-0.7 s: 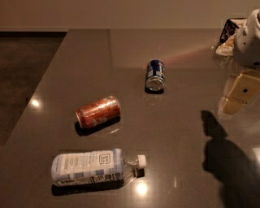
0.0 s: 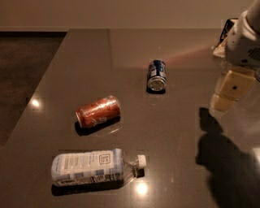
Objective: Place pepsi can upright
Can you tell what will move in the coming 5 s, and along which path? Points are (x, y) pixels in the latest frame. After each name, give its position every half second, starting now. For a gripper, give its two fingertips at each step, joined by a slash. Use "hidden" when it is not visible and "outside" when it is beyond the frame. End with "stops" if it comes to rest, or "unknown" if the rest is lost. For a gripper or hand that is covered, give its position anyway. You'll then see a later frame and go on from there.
blue pepsi can: (157, 75) (157, 75) (157, 76) (157, 75) (156, 75) (157, 75) (157, 76) (158, 75) (158, 73) (156, 68) (156, 66)
robot gripper: (214, 115)/(223, 77) (182, 103)/(199, 69) (150, 91)/(175, 62) (137, 83)/(179, 56) (131, 73)/(179, 54) (133, 72)/(181, 56) (138, 74)/(179, 62) (143, 76)/(174, 67) (146, 74)/(166, 66) (146, 69)/(163, 61) (146, 69)/(160, 59)

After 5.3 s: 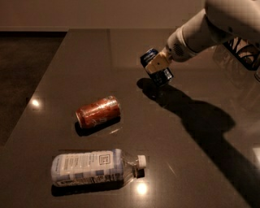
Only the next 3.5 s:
blue pepsi can: (157, 67) (157, 64) (158, 62) (161, 61) (164, 61) (166, 63) (167, 65) (167, 67)
robot gripper: (148, 71)/(158, 59) (148, 66)/(156, 54) (150, 64)/(159, 52) (153, 63)/(163, 51) (156, 62)/(167, 50) (158, 64)/(169, 53) (159, 66)/(171, 54) (160, 67)/(172, 55)

